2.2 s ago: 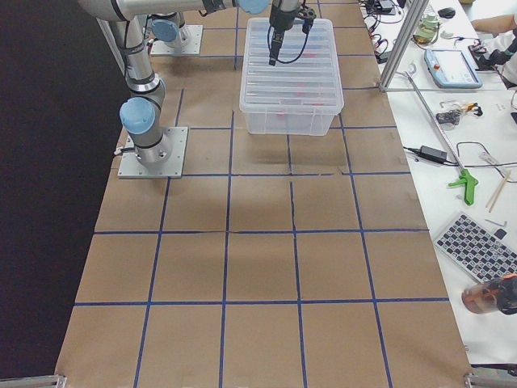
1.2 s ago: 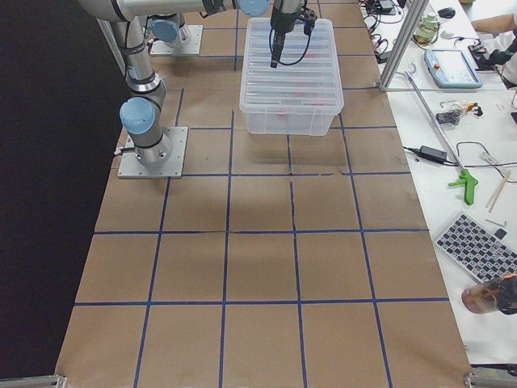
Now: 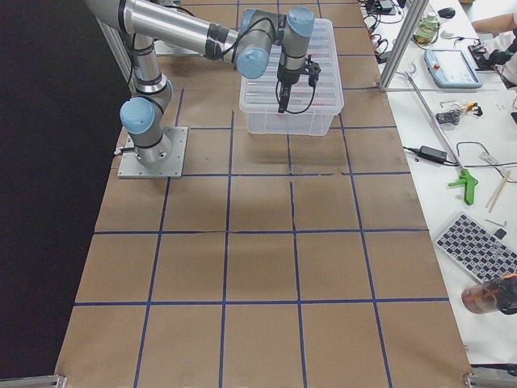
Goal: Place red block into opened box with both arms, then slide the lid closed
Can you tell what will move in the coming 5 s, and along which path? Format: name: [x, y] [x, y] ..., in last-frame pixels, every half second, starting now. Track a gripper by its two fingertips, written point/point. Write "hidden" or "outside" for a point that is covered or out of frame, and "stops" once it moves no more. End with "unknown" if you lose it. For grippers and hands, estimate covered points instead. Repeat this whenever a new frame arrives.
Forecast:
clear ribbed plastic lid: [291, 63] [291, 63] [291, 64] [291, 66] [291, 70] [291, 73] [290, 79] [290, 84] [290, 88] stops
robot's left gripper: outside outside outside outside outside outside outside outside/[279, 2] [297, 15]/[280, 16] [297, 23]/[281, 24] [296, 30]/[281, 30]
robot's right gripper: [283, 94]/[281, 111] [284, 101]/[284, 118] [282, 105]/[283, 122] [281, 109]/[281, 126] [281, 114]/[282, 132] [281, 121]/[282, 139] [280, 129]/[280, 147] [279, 136]/[279, 155] [278, 143]/[279, 163] [279, 143]/[280, 163] [283, 130]/[283, 148]

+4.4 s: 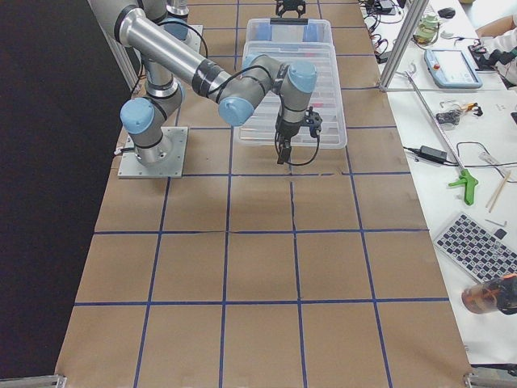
robot's left gripper: [297, 22]/[281, 22] [296, 29]/[281, 29] [294, 32]/[284, 32] [296, 23]/[289, 23] [295, 4]/[288, 4] [291, 22]/[284, 21] [289, 43]/[282, 43] [288, 52]/[282, 52] [287, 56]/[281, 56] [289, 58]/[280, 58] [294, 45]/[278, 45]
robot's right gripper: [279, 144]/[280, 163] [282, 135]/[283, 154] [283, 101]/[282, 118] [282, 65]/[279, 81] [281, 48]/[278, 64] stops

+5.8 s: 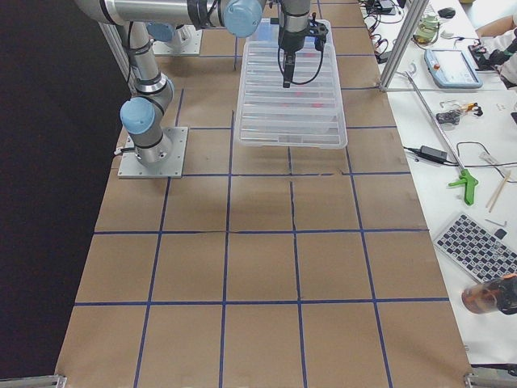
clear ribbed plastic lid: [290, 91] [290, 91] [290, 91] [290, 91] [290, 91] [290, 91] [290, 87] [290, 84] [290, 81] [289, 78] [289, 75]
robot's left gripper: [288, 6]/[270, 8] outside/[273, 2] outside outside stops
robot's right gripper: [287, 74]/[286, 93] [289, 112]/[289, 133] [283, 148]/[283, 169] [274, 157]/[271, 178] [272, 154]/[269, 175] [274, 147]/[272, 168] [274, 143]/[273, 164] [275, 138]/[275, 158] [275, 133]/[276, 153] [274, 130]/[275, 150] [273, 127]/[274, 147]

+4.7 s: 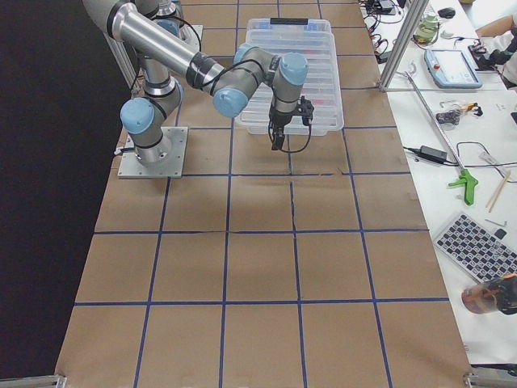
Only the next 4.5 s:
clear ribbed plastic lid: [289, 77] [289, 73] [289, 69] [289, 66] stops
robot's right gripper: [273, 129]/[274, 149] [273, 125]/[274, 145] [273, 119]/[274, 138] [272, 115]/[274, 134] [272, 111]/[275, 130] [276, 107]/[278, 126] [284, 85]/[286, 104] [287, 55]/[287, 72] [281, 48]/[282, 64] [280, 50]/[281, 66]

